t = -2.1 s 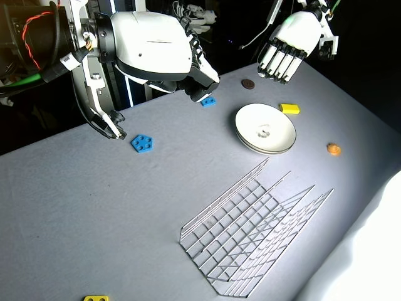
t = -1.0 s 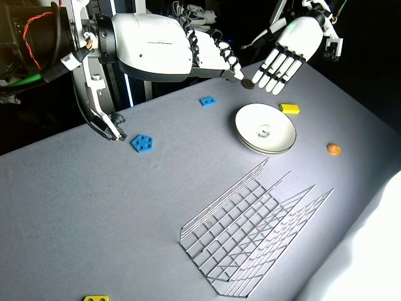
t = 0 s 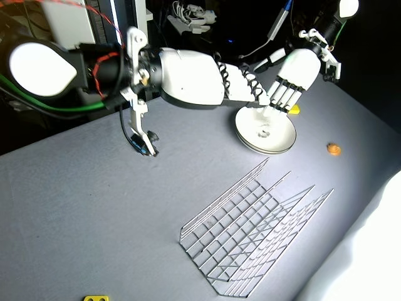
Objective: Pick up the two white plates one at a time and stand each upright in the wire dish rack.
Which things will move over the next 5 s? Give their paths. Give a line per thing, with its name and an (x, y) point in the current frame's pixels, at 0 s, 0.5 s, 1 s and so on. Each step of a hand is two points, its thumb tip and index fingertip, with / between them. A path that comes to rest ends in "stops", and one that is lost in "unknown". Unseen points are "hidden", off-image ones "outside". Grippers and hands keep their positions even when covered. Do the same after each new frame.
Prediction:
white plate: (266, 127) (266, 127) (266, 127) (265, 128) (262, 130) (259, 133) (258, 134) (258, 134) (257, 134) (256, 132) (255, 129)
left robot hand: (210, 96)/(262, 99) (215, 101)/(268, 101) (214, 104)/(269, 102) (212, 111)/(267, 108) (211, 124)/(266, 116) (211, 138)/(264, 123) (216, 148)/(269, 131) (225, 146)/(269, 132) (229, 143)/(265, 133) (232, 137)/(258, 132) (235, 134)/(257, 128)
right robot hand: (254, 71)/(259, 110) (260, 75)/(265, 117) (261, 79)/(266, 120) (260, 82)/(266, 121) (253, 85)/(260, 122) (246, 88)/(254, 123) (243, 90)/(252, 123) (244, 90)/(253, 124) (244, 90)/(253, 124) (245, 90)/(254, 123) (249, 83)/(260, 117)

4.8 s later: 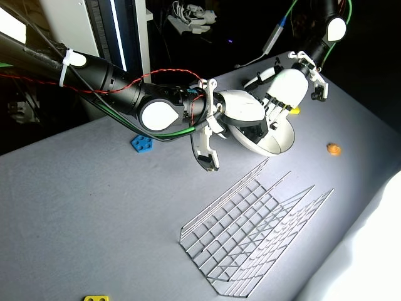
white plate: (254, 130) (255, 128) (256, 126) (258, 124) (263, 117) (270, 107) (279, 109) (284, 137) (277, 167) (272, 183) (268, 186)
left robot hand: (234, 135)/(256, 129) (236, 133)/(258, 126) (238, 132)/(261, 124) (241, 124)/(264, 119) (248, 109)/(271, 108) (256, 96)/(281, 96) (264, 93)/(292, 95) (266, 116)/(299, 119) (259, 143)/(295, 146) (258, 159)/(292, 162) (254, 161)/(284, 167)
right robot hand: (245, 89)/(255, 121) (255, 74)/(268, 110) (264, 59)/(280, 98) (274, 50)/(296, 88) (277, 50)/(300, 87) (278, 50)/(300, 87) (278, 50)/(300, 87) (276, 51)/(298, 88) (275, 51)/(296, 89) stops

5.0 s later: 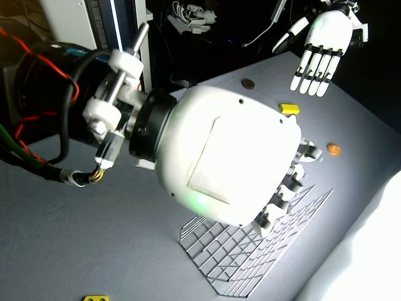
white plate: (268, 186) (269, 193) (271, 200) (273, 208) (263, 221) (257, 227) (255, 232) (254, 237) stops
left robot hand: (254, 161)/(284, 167) (261, 168)/(287, 176) (267, 175)/(289, 184) (273, 182)/(291, 193) (263, 198)/(277, 209) (258, 204)/(271, 217) (258, 207)/(270, 224) (268, 210)/(279, 240) (276, 207)/(294, 247) (284, 207)/(313, 251) (292, 188)/(338, 219)
right robot hand: (273, 52)/(293, 90) (273, 52)/(292, 90) (272, 52)/(291, 90) (271, 53)/(289, 90) (271, 53)/(289, 91) (272, 54)/(291, 92) (271, 54)/(289, 92) (268, 53)/(285, 92) (265, 56)/(280, 95) (263, 65)/(277, 105) (263, 76)/(276, 117)

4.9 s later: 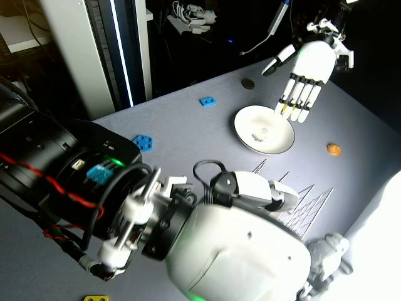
white plate: (265, 130) hidden (265, 130) (268, 129) (272, 128) (276, 127) (276, 127) (277, 127) (276, 127) (276, 125) (269, 126)
left robot hand: (296, 201)/(341, 243) (276, 138)/(326, 122) (252, 115)/(309, 108) (239, 121)/(297, 110) (226, 127)/(284, 111) (229, 137)/(284, 120) (237, 137)/(288, 124) (246, 134)/(293, 125) (252, 132)/(285, 128) (258, 127)/(280, 124) (253, 127)/(275, 123)
right robot hand: (263, 75)/(276, 115) (263, 82)/(276, 124) (264, 84)/(277, 127) (263, 85)/(276, 128) (262, 87)/(276, 128) (259, 89)/(276, 127) (260, 89)/(276, 127) (260, 89)/(276, 127) (260, 89)/(276, 127) (261, 87)/(277, 127) (266, 74)/(284, 115)

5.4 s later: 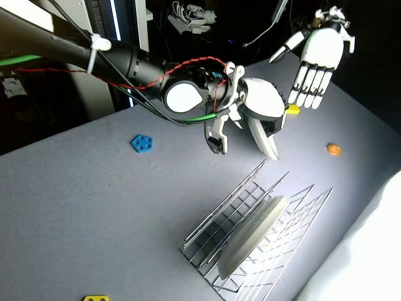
white plate: (254, 238) (254, 238) (254, 238) (254, 238) (254, 238) (254, 238) (254, 238) (253, 240) (246, 250) (237, 259) (232, 263)
white plate: (263, 127) (260, 118) (262, 113) (269, 114) (272, 131) (267, 156) (261, 173) (258, 184) (254, 190) (252, 194) (252, 193)
left robot hand: (247, 128)/(270, 124) (246, 114)/(272, 112) (249, 102)/(276, 105) (256, 97)/(285, 104) (259, 110)/(290, 118) (257, 134)/(289, 143) (254, 150)/(285, 162) (253, 161)/(282, 175) (250, 168)/(276, 180) (247, 173)/(271, 185) (247, 173)/(273, 185)
right robot hand: (270, 62)/(291, 103) (276, 55)/(299, 95) (279, 50)/(303, 90) (279, 51)/(303, 91) (279, 52)/(303, 92) stops

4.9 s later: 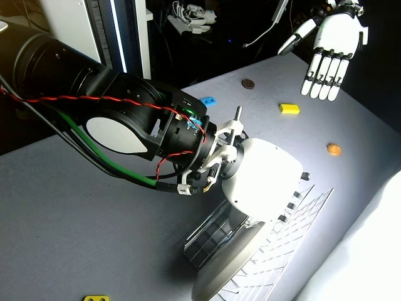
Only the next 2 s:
left robot hand: (247, 173)/(271, 185) (248, 170)/(280, 184) (248, 168)/(290, 183) (263, 163)/(327, 181) (282, 157)/(372, 177)
right robot hand: (279, 54)/(304, 95) (278, 54)/(302, 94) (277, 53)/(300, 94) (274, 52)/(296, 93) (272, 51)/(291, 92)

